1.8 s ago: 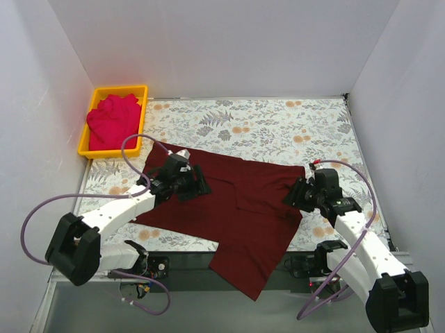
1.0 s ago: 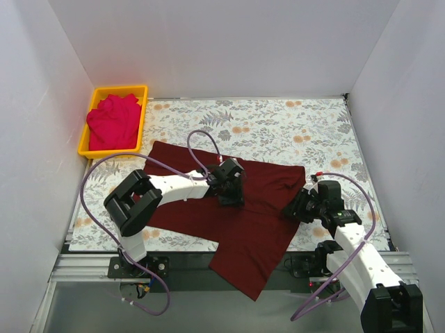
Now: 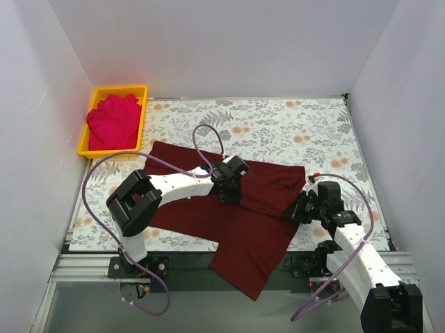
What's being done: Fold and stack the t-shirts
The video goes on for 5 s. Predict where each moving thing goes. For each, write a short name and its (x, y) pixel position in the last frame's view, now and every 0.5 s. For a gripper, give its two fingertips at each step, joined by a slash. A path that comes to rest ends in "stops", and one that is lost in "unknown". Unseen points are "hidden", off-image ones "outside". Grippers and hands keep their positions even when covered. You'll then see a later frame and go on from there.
dark maroon t-shirt: (225, 209) (225, 209) (225, 209) (225, 209) (225, 209) (225, 209) (226, 206) (231, 193) (236, 183) stops
robot's left gripper: (239, 201)/(239, 201) (235, 204)/(235, 204) (235, 207)/(235, 207) (217, 184)/(225, 182) (168, 150)/(175, 145) (165, 155)/(171, 152) (162, 157)/(167, 154) (166, 151)/(171, 147) (168, 146)/(177, 139) (146, 164)/(160, 153) (144, 204)/(155, 194)
robot's right gripper: (282, 213)/(282, 213) (280, 219)/(280, 219) (279, 222)/(279, 222) (283, 196)/(292, 200) (305, 170)/(313, 175) (300, 167)/(306, 171) (305, 164)/(305, 164) (307, 146)/(307, 146) (310, 129)/(316, 133) (304, 141)/(320, 147) (288, 182)/(305, 185)

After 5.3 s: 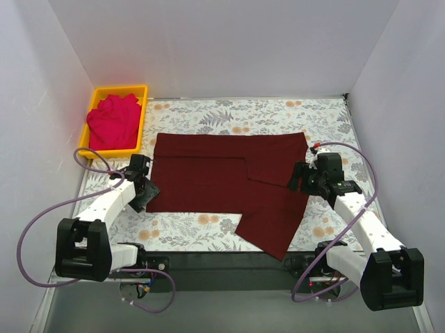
dark maroon t-shirt: (236, 183) (235, 183) (235, 184) (235, 184) (235, 183) (236, 182) (235, 174) (234, 168) stops
robot's left gripper: (145, 207)/(154, 198) (146, 213)/(154, 205) (150, 208)/(150, 208) (151, 208)/(151, 208) (151, 207)/(151, 207) (150, 199)/(150, 199) (149, 184)/(149, 184) (152, 173)/(152, 173) (152, 168)/(152, 168) (153, 168)/(153, 168) (148, 175)/(155, 169)
robot's right gripper: (287, 185)/(305, 188) (287, 189)/(305, 192) (292, 198)/(310, 202) (297, 208)/(306, 211) (298, 212)/(300, 213) (299, 203)/(299, 203) (301, 185)/(301, 185) (299, 170)/(299, 170) (299, 168)/(299, 168) (298, 169)/(298, 169) (296, 164)/(304, 167)

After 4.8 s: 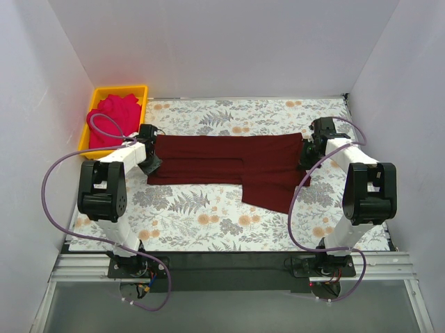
robot's left gripper: (152, 173)/(153, 171) (141, 171)/(156, 159) (155, 189)/(173, 180) (153, 188)/(172, 180) (151, 187)/(170, 179) (150, 188)/(168, 179) (149, 188)/(168, 179) (149, 188)/(168, 179) (149, 188)/(167, 179) (155, 185)/(171, 176) (168, 174)/(173, 171)
robot's right gripper: (297, 167)/(300, 168) (294, 163)/(307, 167) (284, 206)/(294, 207) (286, 209)/(287, 209) (281, 179)/(281, 179) (281, 153)/(281, 153) (279, 138)/(279, 138) (282, 138)/(282, 138) (281, 132)/(281, 132) (281, 140)/(292, 142) (279, 157)/(290, 158)

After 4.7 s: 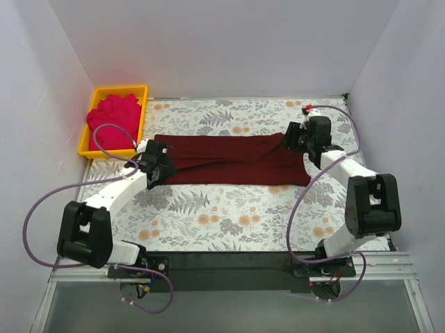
dark maroon t-shirt: (229, 160) (229, 160) (229, 160) (229, 160) (229, 161) (229, 165) (229, 170) (229, 171) (233, 181) (231, 183) (227, 183)
robot's left gripper: (159, 181)/(172, 174) (168, 173)/(173, 170) (162, 152)/(169, 148) (157, 172)/(165, 167) (155, 179)/(162, 174) (155, 186)/(162, 179) (151, 192)/(164, 180) (166, 204)/(179, 195) (206, 256)/(223, 250) (200, 203)/(214, 198) (196, 211)/(207, 209)
robot's right gripper: (280, 141)/(292, 143) (278, 158)/(290, 159) (279, 158)/(290, 159) (289, 167)/(298, 170) (301, 177)/(308, 183) (308, 178)/(315, 184) (292, 169)/(301, 173) (289, 171)/(297, 173) (287, 146)/(296, 147) (286, 149)/(294, 151) (281, 145)/(287, 147)

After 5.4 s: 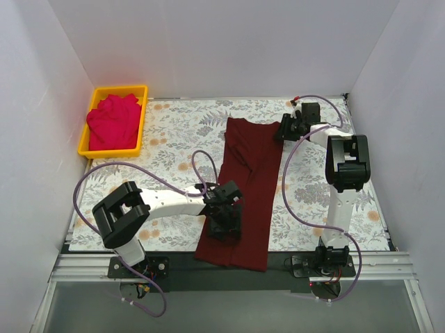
robot's left gripper: (225, 240)/(240, 238) (211, 201)/(227, 194) (153, 171)/(168, 161) (151, 179)/(166, 169) (151, 178)/(166, 168) (152, 178)/(167, 168) (157, 178)/(172, 169) (178, 167)/(192, 158) (206, 148)/(216, 142) (211, 161)/(220, 155) (213, 207)/(225, 203)
robot's right gripper: (275, 135)/(281, 136) (258, 137)/(265, 135) (240, 161)/(244, 158) (239, 161)/(243, 158) (240, 160)/(240, 160) (232, 157)/(232, 157) (227, 163)/(228, 162) (248, 153)/(254, 151) (272, 150)/(277, 151) (267, 151)/(271, 151) (266, 151)/(270, 151)

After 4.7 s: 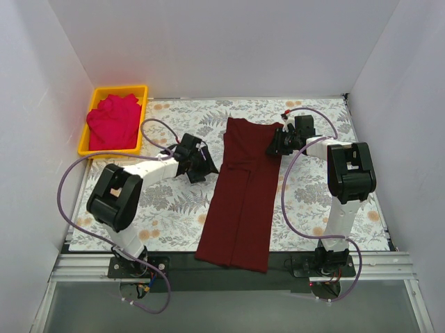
dark maroon t-shirt: (245, 195) (245, 195) (246, 195) (248, 193) (248, 193) (242, 175) stops
robot's left gripper: (208, 179)/(219, 173) (212, 214)/(221, 210) (219, 232)/(223, 230) (200, 210)/(215, 201) (169, 182)/(183, 172) (165, 183)/(179, 173) (175, 187)/(190, 177) (195, 228)/(214, 221) (199, 238)/(213, 233) stops
robot's right gripper: (266, 151)/(270, 151) (264, 151)/(269, 152) (258, 143)/(262, 143) (253, 138)/(257, 138) (237, 149)/(241, 148) (228, 131)/(232, 130) (239, 128)/(249, 127) (266, 205)/(279, 203) (273, 230)/(283, 230) (273, 233)/(276, 233) (275, 233)/(275, 233)

